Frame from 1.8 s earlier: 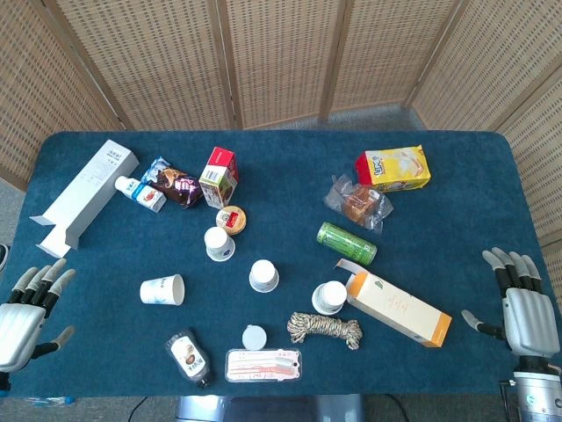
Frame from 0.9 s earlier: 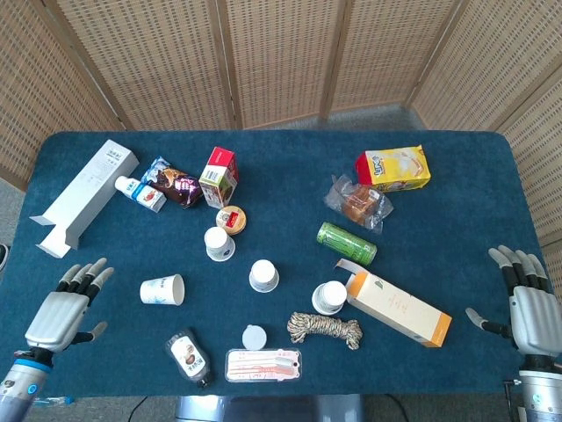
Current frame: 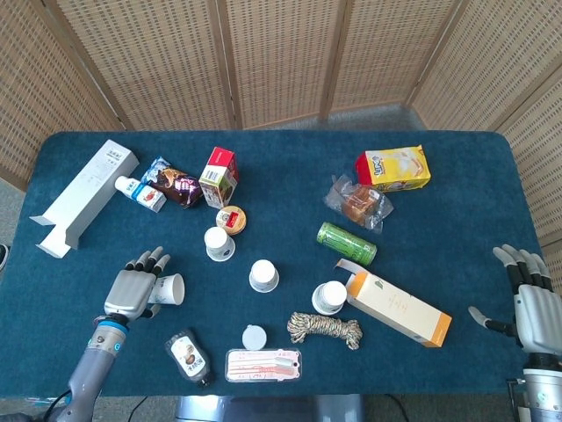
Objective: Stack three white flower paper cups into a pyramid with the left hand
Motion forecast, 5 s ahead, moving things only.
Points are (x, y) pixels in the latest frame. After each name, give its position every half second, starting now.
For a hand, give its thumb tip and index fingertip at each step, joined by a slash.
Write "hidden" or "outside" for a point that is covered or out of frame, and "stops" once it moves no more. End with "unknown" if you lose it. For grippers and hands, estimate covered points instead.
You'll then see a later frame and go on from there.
white flower paper cup: (162, 290) (164, 288) (154, 285) (130, 280) (121, 277) (124, 276) (133, 274) (158, 268) (165, 268) (163, 272) (165, 274)
left robot hand: (159, 305)/(169, 256) (160, 303)/(167, 258) (149, 300)/(160, 258) (124, 293)/(110, 259) (115, 290)/(93, 259) (118, 291)/(104, 258) (127, 289)/(113, 257) (148, 278)/(135, 239) (158, 281)/(174, 233) (155, 283)/(169, 246) (156, 284)/(169, 255)

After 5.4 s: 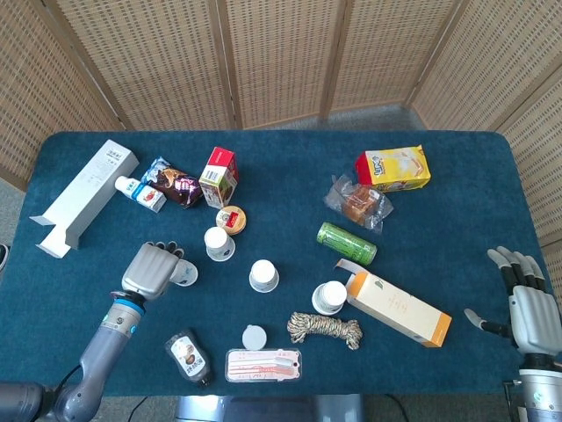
white flower paper cup: (180, 272) (216, 279) (223, 278) (227, 277) stops
left robot hand: (168, 283)/(182, 253) (205, 288)/(218, 262) (213, 287)/(227, 261) (215, 287)/(229, 260) (205, 281)/(221, 248) (194, 264)/(211, 227) (204, 252)/(219, 218) (211, 252)/(229, 216) (211, 251)/(230, 218) (209, 250)/(226, 223) (204, 247)/(218, 217)

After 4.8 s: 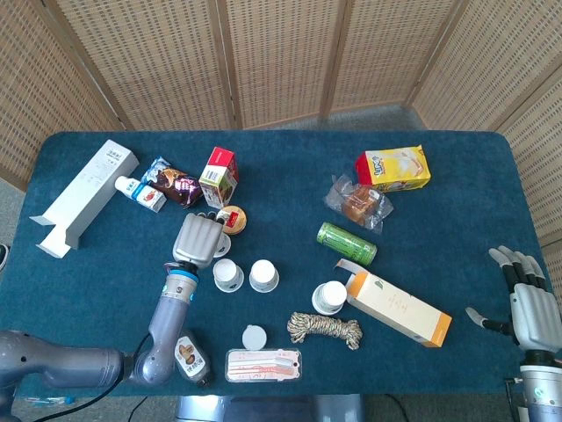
white flower paper cup: (215, 241) (208, 230) (220, 232) (230, 256) (239, 264) (244, 265) stops
left robot hand: (207, 249)/(223, 222) (198, 244)/(212, 209) (208, 244)/(220, 211) (217, 266)/(234, 236) (226, 274)/(245, 243) (234, 275)/(253, 244) (237, 277)/(257, 246) (239, 279)/(259, 247) (241, 280)/(261, 248) (238, 280)/(261, 244) (218, 270)/(244, 228)

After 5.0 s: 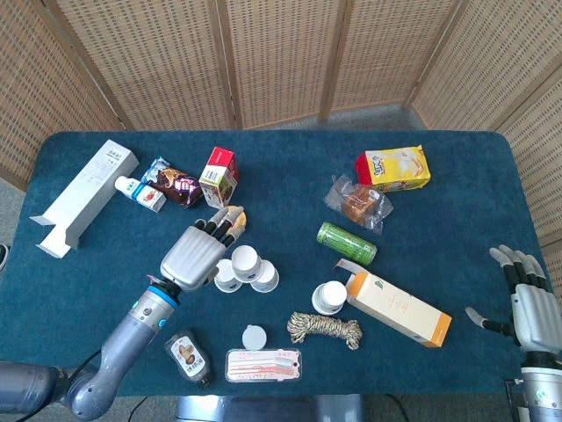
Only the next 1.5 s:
left robot hand: (218, 270)/(244, 228) (166, 260)/(190, 207) (111, 281)/(125, 224) (83, 301)/(92, 244)

